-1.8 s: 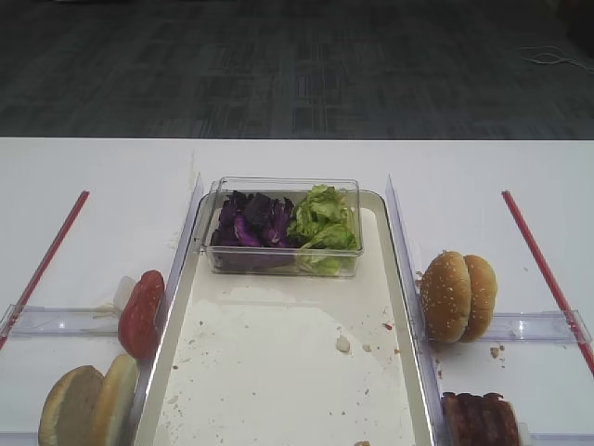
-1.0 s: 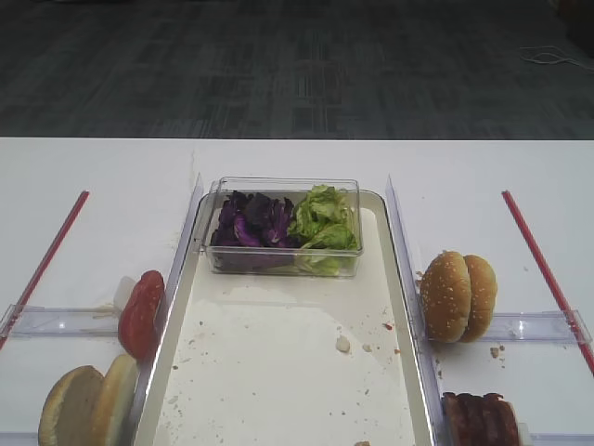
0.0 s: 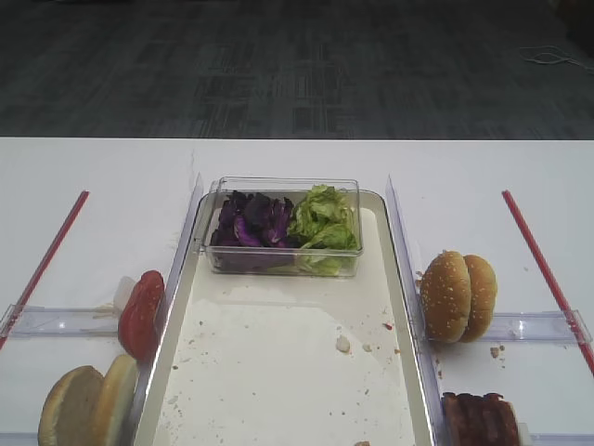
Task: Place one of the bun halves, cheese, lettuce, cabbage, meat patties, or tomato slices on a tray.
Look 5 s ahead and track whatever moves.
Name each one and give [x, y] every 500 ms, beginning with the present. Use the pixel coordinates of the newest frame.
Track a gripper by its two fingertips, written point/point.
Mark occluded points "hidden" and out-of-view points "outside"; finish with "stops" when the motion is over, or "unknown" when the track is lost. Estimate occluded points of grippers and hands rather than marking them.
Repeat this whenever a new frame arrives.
plain bun half: [113, 405] [113, 405] [113, 405] [113, 405] [113, 405] [113, 405] [112, 405] [103, 407] [99, 409] [94, 409] [112, 378]
robot's left gripper: outside outside outside outside outside/[32, 367] [55, 394]/[129, 402] [80, 411]/[152, 419] [87, 420]/[150, 431] [80, 409]/[116, 417] [85, 411]/[98, 414] [120, 366]/[131, 369]

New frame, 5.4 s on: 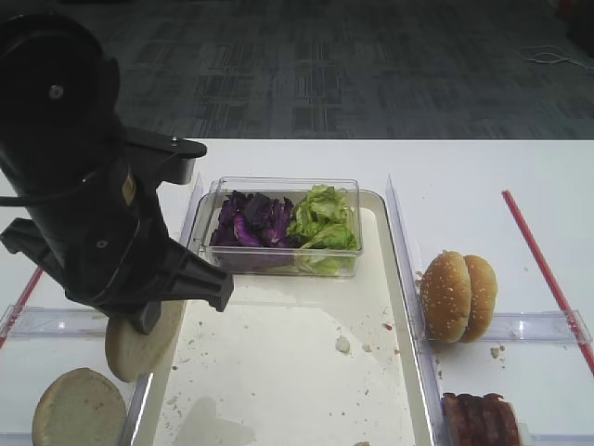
plain bun half: [145, 331] [176, 307] [207, 283] [243, 272] [284, 279] [287, 310] [290, 341] [292, 366] stops
robot's left gripper: [139, 319]/[150, 322] [96, 288]/[106, 290] [133, 282]/[142, 282] [268, 254]/[277, 252] [283, 288]/[291, 285] [286, 328]/[293, 326] [280, 345]/[293, 342] [246, 356]/[295, 347] [249, 333]/[299, 324] [251, 267]/[305, 254] [176, 269]/[234, 269]

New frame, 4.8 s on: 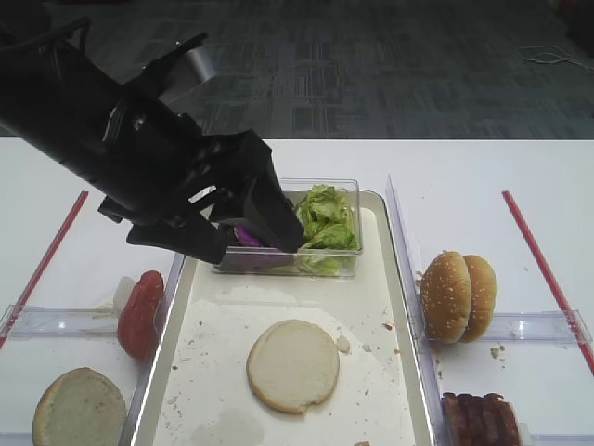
robot's left gripper: [234, 254]/[290, 242] [99, 275]/[160, 288] [59, 266]/[122, 281] outside/[2, 250] outside outside outside outside outside stops

